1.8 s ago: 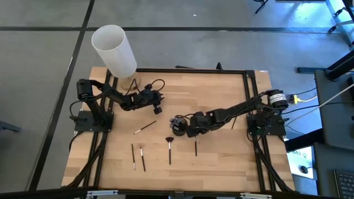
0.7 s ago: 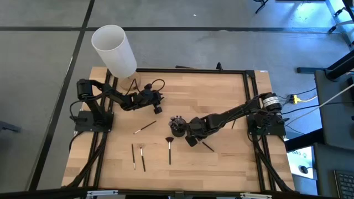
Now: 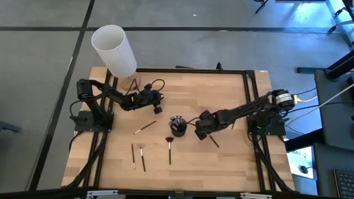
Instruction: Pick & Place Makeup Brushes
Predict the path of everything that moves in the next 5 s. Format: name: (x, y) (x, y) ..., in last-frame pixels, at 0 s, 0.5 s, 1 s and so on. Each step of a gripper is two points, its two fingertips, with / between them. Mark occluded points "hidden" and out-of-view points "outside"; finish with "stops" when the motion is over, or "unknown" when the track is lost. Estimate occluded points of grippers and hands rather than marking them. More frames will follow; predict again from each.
robot's right gripper: (206, 128)/(208, 127) (201, 135)/(206, 130) (201, 138)/(203, 135) (196, 140)/(198, 136) (195, 136)/(197, 133) (195, 132)/(196, 130) (195, 133)/(196, 130) (193, 138)/(194, 135) (201, 151)/(200, 145) (202, 151)/(201, 148) (198, 143)/(198, 143)

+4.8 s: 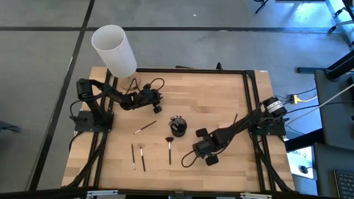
short thin black makeup brush: (235, 120) (235, 120) (235, 120) (235, 120) (235, 120) (235, 120) (235, 120) (235, 120) (237, 120) (223, 116) (208, 116)
robot's right gripper: (201, 148)/(201, 147) (189, 130)/(189, 130) (180, 114)/(180, 114) (179, 114)/(179, 113) (177, 117)/(177, 116) (200, 105)/(203, 104) (233, 106)/(237, 105) (236, 110)/(240, 110) (236, 111)/(237, 111) (224, 105)/(224, 105) (190, 98)/(190, 98)

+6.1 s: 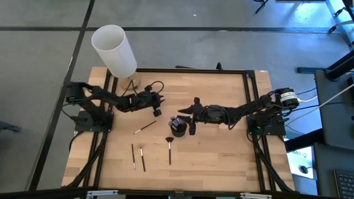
long slim black makeup brush: (145, 127) (145, 127) (145, 127) (145, 127) (145, 127) (150, 121) (156, 111) (160, 97) (163, 96) (166, 104) (170, 110)
robot's left gripper: (164, 97)/(165, 99) (150, 111)/(151, 113) (131, 129)/(133, 131) (132, 130)/(133, 133) (133, 131)/(134, 136) (132, 129)/(132, 129) (144, 119)/(144, 119) (142, 94)/(142, 94) (152, 90)/(152, 90) (158, 97)/(158, 97) (167, 105)/(167, 105)
robot's right gripper: (177, 115)/(178, 111) (186, 97)/(189, 91) (183, 106)/(186, 100) (183, 107)/(185, 102) (183, 109)/(185, 104) (183, 109)/(185, 104) (183, 109)/(185, 104) (183, 109)/(185, 104) (188, 103)/(190, 98) (190, 100)/(193, 95) (190, 99)/(193, 95)

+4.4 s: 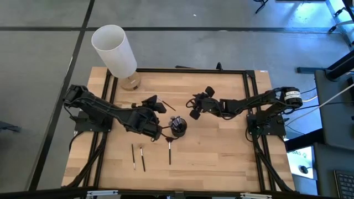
long slim black makeup brush: (165, 103) (169, 109) (173, 114) (176, 120) stops
small angled makeup brush: (143, 159) (143, 159) (143, 159) (143, 159) (143, 159) (143, 159) (143, 159) (143, 159) (143, 159) (145, 159) (161, 119)
robot's left gripper: (156, 95)/(156, 95) (167, 105)/(167, 105) (166, 104)/(166, 104) (168, 104)/(166, 104) (161, 106)/(160, 108) (143, 135)/(142, 137) (144, 146)/(142, 150) (144, 144)/(140, 148) (141, 147)/(139, 149) (140, 148)/(140, 148) (155, 112)/(155, 112)

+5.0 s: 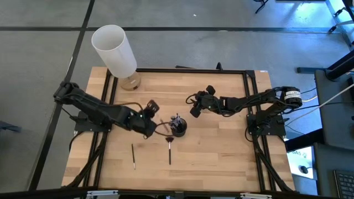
small angled makeup brush: (161, 119) (168, 120) (175, 121) stops
fine-tipped black makeup brush: (133, 156) (133, 156) (133, 156) (133, 156) (133, 156) (133, 156) (133, 156) (133, 157) (133, 157) (133, 157) (141, 144)
robot's left gripper: (155, 112)/(155, 112) (167, 99)/(167, 99) (171, 104)/(170, 104) (172, 107)/(171, 108) (172, 105)/(170, 107) (161, 123)/(161, 126) (137, 148)/(138, 151) (137, 163)/(134, 166) (137, 167)/(134, 171) (135, 167)/(134, 168) (148, 151)/(148, 151)

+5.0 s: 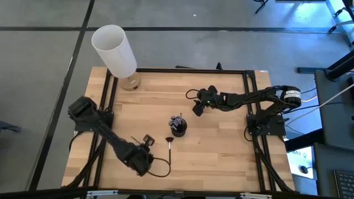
fine-tipped black makeup brush: (141, 144) hidden hidden (175, 119) (177, 122) stops
fan makeup brush: (170, 150) (170, 150) (170, 150) (170, 150) (170, 150) (170, 150) (170, 151) (170, 152) (170, 153) (170, 155) (169, 160)
robot's left gripper: (148, 151)/(148, 151) (161, 97)/(161, 97) (177, 104)/(177, 104) (182, 113)/(182, 113) (178, 119)/(181, 123) (173, 126)/(175, 130) (170, 132)/(173, 135) (173, 134)/(176, 136) (172, 137)/(175, 140) (171, 142)/(171, 143) (169, 147)/(170, 151)
robot's right gripper: (194, 100)/(197, 96) (194, 100)/(197, 96) (194, 100)/(197, 96) (194, 101)/(197, 96) (194, 107)/(197, 103) (196, 108)/(199, 103) stops

